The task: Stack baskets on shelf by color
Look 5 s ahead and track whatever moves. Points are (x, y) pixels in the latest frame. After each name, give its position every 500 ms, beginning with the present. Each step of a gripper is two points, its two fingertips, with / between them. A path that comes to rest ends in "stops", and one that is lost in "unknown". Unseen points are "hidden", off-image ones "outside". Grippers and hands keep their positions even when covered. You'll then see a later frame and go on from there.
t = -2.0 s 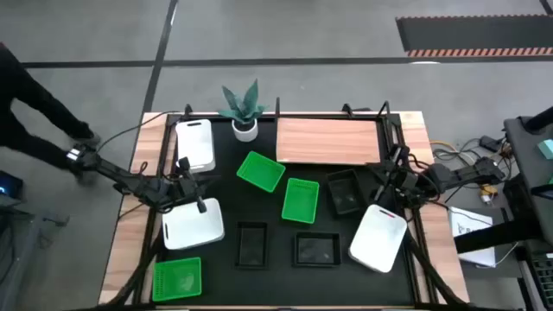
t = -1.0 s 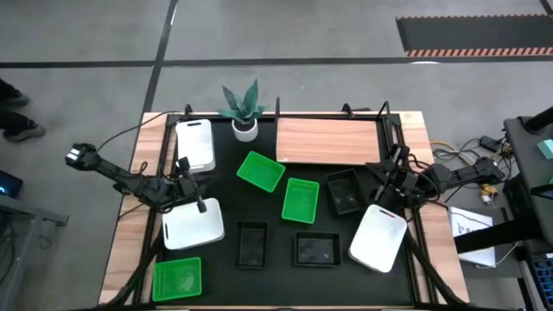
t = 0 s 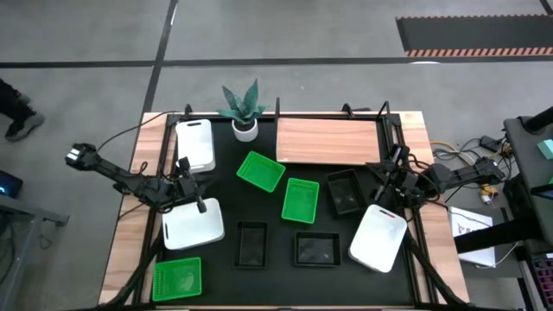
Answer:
left gripper: (220, 175)/(220, 178) (217, 171)/(217, 174) (213, 167)/(214, 170) (210, 163)/(211, 166) (210, 164)/(211, 167) (241, 189)/(242, 192) (255, 223)/(260, 233) (257, 244)/(270, 248) (257, 244)/(270, 247) (258, 244)/(270, 246) (264, 244)/(266, 244)
right gripper: (365, 165)/(365, 162) (365, 166)/(365, 163) (365, 166)/(365, 164) (365, 167)/(365, 164) (365, 167)/(365, 164) (371, 170)/(372, 168) (374, 171)/(375, 168) (379, 175)/(380, 172) (368, 183)/(368, 181) (347, 192)/(347, 189) (346, 193)/(346, 190)

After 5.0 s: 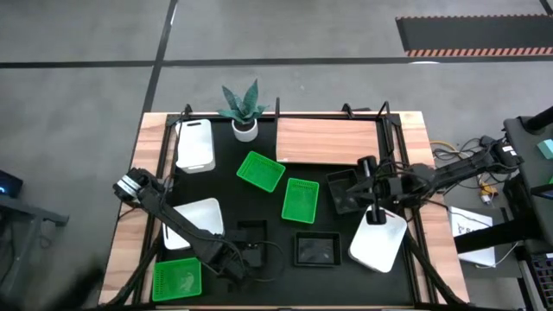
black plastic basket: (251, 244) (267, 239) (290, 206) (304, 154) (302, 133) stops
left gripper: (264, 244)/(266, 244) (259, 241)/(262, 243) (274, 209)/(276, 211) (288, 157)/(291, 158) (288, 137)/(290, 137) (286, 137)/(289, 138) (285, 138)/(291, 140) (281, 143)/(292, 146) (273, 157)/(283, 162) (260, 171)/(265, 177) (252, 176)/(254, 182)
right gripper: (346, 193)/(346, 190) (344, 193)/(344, 191) (344, 194)/(344, 191) (346, 195)/(346, 192) (347, 195)/(347, 192) (347, 195)/(347, 192) (346, 191)/(347, 187) (342, 184)/(343, 179) (334, 175)/(335, 170) (323, 158)/(326, 151) (314, 142)/(322, 137)

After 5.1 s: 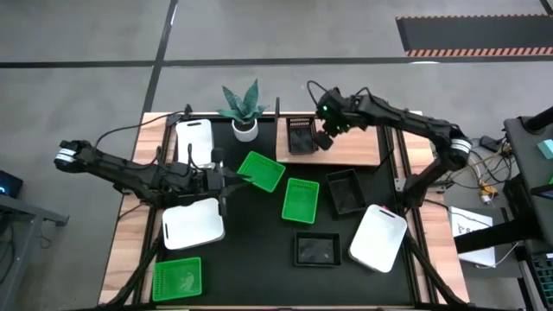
right gripper: (312, 139)/(322, 135) (310, 139)/(319, 137) (307, 140)/(316, 137) (305, 149)/(313, 146) (303, 173)/(312, 168) (302, 195)/(311, 190) (300, 210)/(311, 207) (306, 209)/(319, 208) (309, 205)/(321, 206) (313, 203)/(318, 203) (315, 202)/(318, 202)

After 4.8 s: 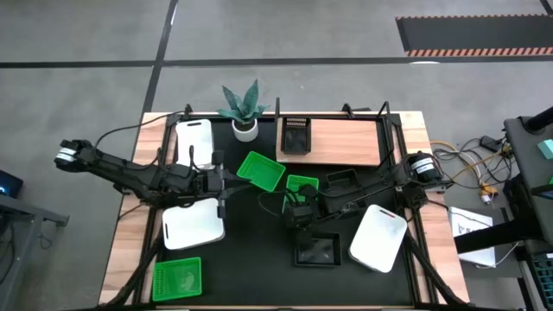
green plastic basket: (301, 197) (302, 200) (318, 160) (323, 150) (327, 140) (330, 133) stops
right gripper: (314, 201)/(317, 201) (316, 202)/(319, 202) (334, 164)/(336, 164) (337, 154)/(340, 154) (341, 144)/(343, 144) (343, 138)/(346, 138) (343, 138)/(346, 138) (343, 139)/(346, 139) (340, 140)/(349, 140) (340, 136)/(352, 136) (335, 168)/(347, 167)

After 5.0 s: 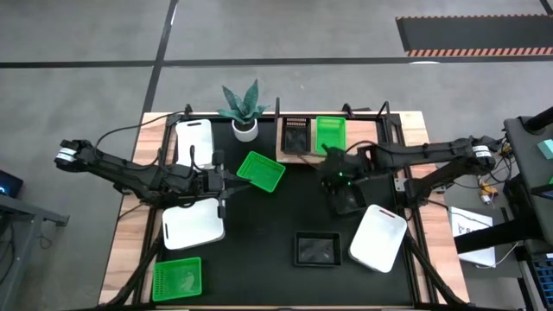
black plastic basket: (347, 192) (347, 192) (347, 192) (347, 192) (347, 190) (336, 191) (321, 187) (309, 154) (305, 131) (301, 130) (298, 129)
right gripper: (335, 168)/(347, 167) (347, 194)/(359, 191) (355, 194)/(367, 192) (356, 194)/(366, 191) (360, 192)/(363, 191) (351, 192)/(353, 191) (336, 187)/(339, 187) (324, 158)/(327, 158) (318, 136)/(321, 136) (314, 135)/(317, 135) (311, 134)/(313, 134)

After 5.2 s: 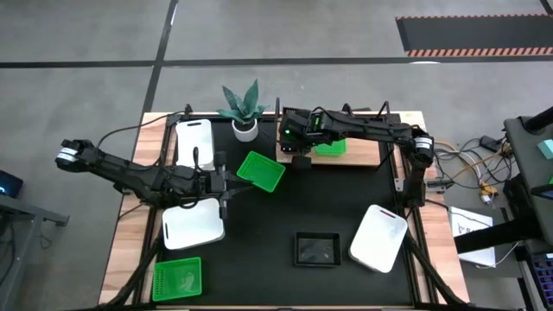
right gripper: (309, 134)/(312, 134) (309, 137)/(311, 137) (312, 135)/(315, 135) (310, 137)/(312, 137) (310, 135)/(313, 135) (308, 139)/(310, 139) (310, 136)/(313, 136) (307, 138)/(313, 139) (304, 139)/(314, 140) (307, 149)/(319, 149) (314, 164)/(325, 165)

